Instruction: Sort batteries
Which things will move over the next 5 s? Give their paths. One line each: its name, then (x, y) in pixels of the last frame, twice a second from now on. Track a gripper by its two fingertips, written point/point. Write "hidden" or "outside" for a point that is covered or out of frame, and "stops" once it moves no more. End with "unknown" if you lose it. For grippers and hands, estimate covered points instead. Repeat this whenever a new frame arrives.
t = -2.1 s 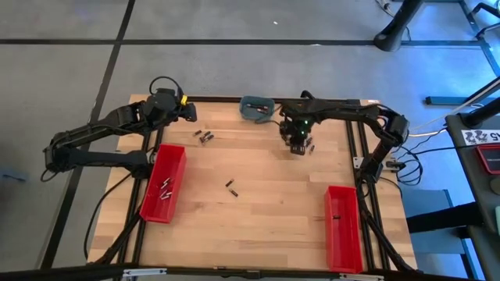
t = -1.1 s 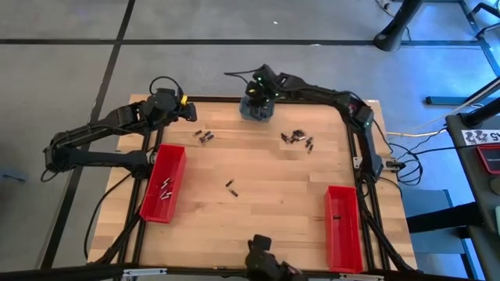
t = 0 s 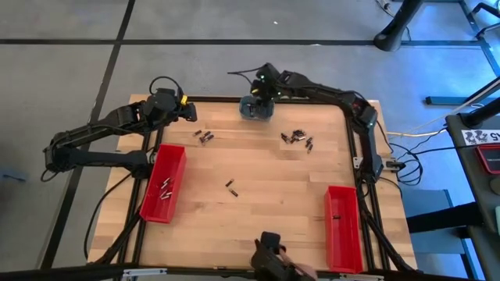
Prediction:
robot's left gripper: (187, 103)/(192, 103) (186, 104)/(191, 105) (193, 118)/(199, 118) (189, 131)/(197, 133) (196, 128)/(200, 131) (198, 129)/(198, 130) (205, 107)/(208, 107) (204, 112)/(211, 115) (204, 99)/(211, 100) (205, 103)/(209, 103) (209, 105)/(212, 106)
robot's right gripper: (256, 103)/(258, 96) (251, 92)/(253, 85) (235, 107)/(236, 99) (236, 113)/(237, 105) (236, 112)/(237, 104) (237, 110)/(239, 102) (244, 99)/(247, 92) (255, 111)/(257, 104) (251, 107)/(253, 100) stops

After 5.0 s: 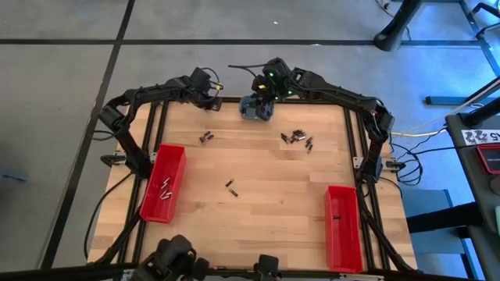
robot's left gripper: (209, 105)/(212, 106) (204, 109)/(206, 117) (200, 112)/(200, 119) (199, 117)/(199, 118) (202, 108)/(202, 108) (209, 95)/(209, 95) (192, 114)/(195, 116) (187, 119)/(195, 123) (195, 112)/(198, 121) (197, 114)/(198, 120) (198, 121)/(198, 121)
robot's right gripper: (250, 105)/(252, 98) (248, 103)/(250, 95) (248, 102)/(250, 95) (251, 105)/(254, 97) (269, 82)/(272, 75) (262, 106)/(264, 100) (247, 113)/(250, 106) (242, 111)/(246, 106) (237, 133)/(240, 127) (244, 132)/(247, 126) (260, 126)/(264, 120)

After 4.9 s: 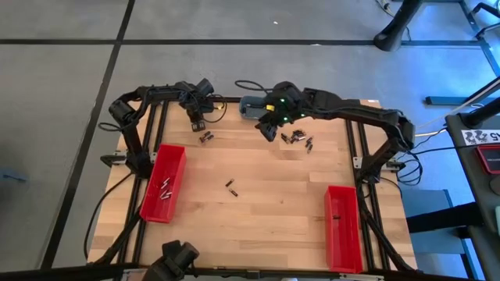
black battery: hidden hidden (240, 117) (251, 120) (264, 124) hidden hidden hidden hidden hidden (337, 219)
robot's left gripper: (198, 121)/(198, 121) (209, 113)/(209, 113) (237, 113)/(237, 113) (246, 119)/(246, 119) (246, 119)/(246, 121) (243, 122)/(243, 127) (242, 118)/(243, 123) (242, 119)/(243, 124) stops
robot's right gripper: (256, 127)/(260, 120) (255, 132)/(258, 125) (243, 132)/(246, 125) (236, 124)/(238, 118) (245, 121)/(245, 119) (293, 168)/(293, 167) (346, 215)/(346, 213) (343, 222)/(344, 221) (340, 220)/(343, 216) (337, 215)/(341, 209) (309, 156)/(313, 149)

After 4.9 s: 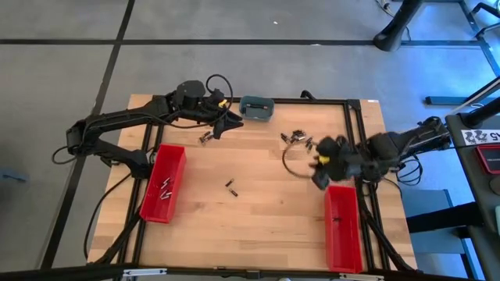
black battery: (309, 144) hidden hidden hidden hidden hidden hidden (272, 108) hidden hidden hidden
black battery: (311, 149) hidden hidden hidden hidden hidden hidden (320, 145) stops
robot's left gripper: (242, 120)/(243, 125) (242, 118)/(244, 123) (239, 110)/(242, 113) (235, 99)/(238, 102) (234, 99)/(238, 102) (234, 99)/(238, 102) (234, 100)/(238, 102) (242, 93)/(245, 97) (253, 82)/(257, 89) (257, 96)/(260, 105) (258, 97)/(260, 103)
robot's right gripper: (310, 164)/(314, 158) (309, 141)/(312, 135) (297, 141)/(298, 134) (299, 146)/(299, 140) (301, 142)/(302, 136) (300, 146)/(301, 141) (304, 147)/(304, 146) (273, 109)/(273, 108) (261, 110)/(261, 110) (259, 105)/(259, 104) (259, 103)/(259, 103)

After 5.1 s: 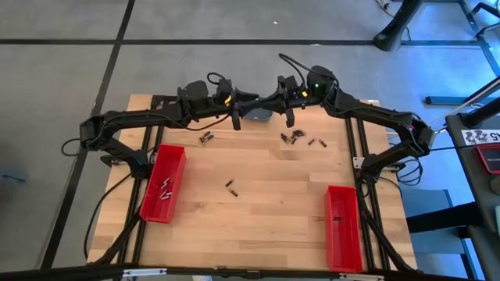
black battery: hidden hidden (248, 94) hidden (174, 169) (168, 180) (164, 187) stops
robot's left gripper: (259, 97)/(260, 102) (260, 102)/(260, 102) (240, 91)/(240, 91) (193, 137)/(193, 137) (173, 166)/(174, 166) (167, 171)/(169, 171) (166, 170)/(173, 171) (215, 120)/(218, 122) (225, 117)/(228, 119) (221, 115)/(224, 117) (211, 101)/(214, 103)
robot's right gripper: (259, 103)/(259, 103) (259, 104)/(259, 102) (262, 94)/(263, 86) (263, 93)/(264, 84) (263, 92)/(264, 83) (263, 93)/(264, 84) (263, 92)/(265, 83) (277, 105)/(278, 96) (319, 159)/(326, 155) (329, 178)/(336, 174) (331, 187)/(337, 182)

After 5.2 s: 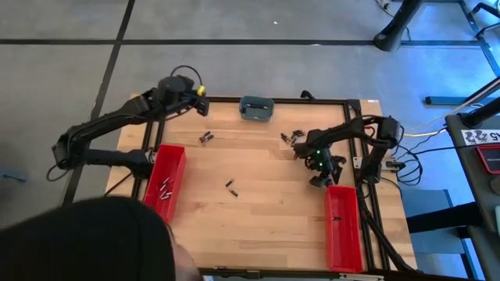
robot's left gripper: (202, 92)/(205, 93) (187, 80)/(191, 81) (184, 77)/(188, 79) (187, 80)/(191, 81) (190, 82)/(194, 83) (191, 81)/(194, 82) (195, 84)/(198, 86) (200, 97)/(203, 99) (203, 114)/(205, 117) (206, 98)/(209, 102) (207, 107)/(209, 110)
robot's right gripper: (331, 190)/(337, 184) (324, 188)/(330, 182) (327, 185)/(328, 178) (328, 186)/(328, 178) (325, 180)/(325, 179) (286, 145)/(286, 145) (286, 139)/(286, 139) (310, 182)/(310, 182) (322, 204)/(322, 204) (328, 195)/(328, 195) (323, 173)/(323, 173)

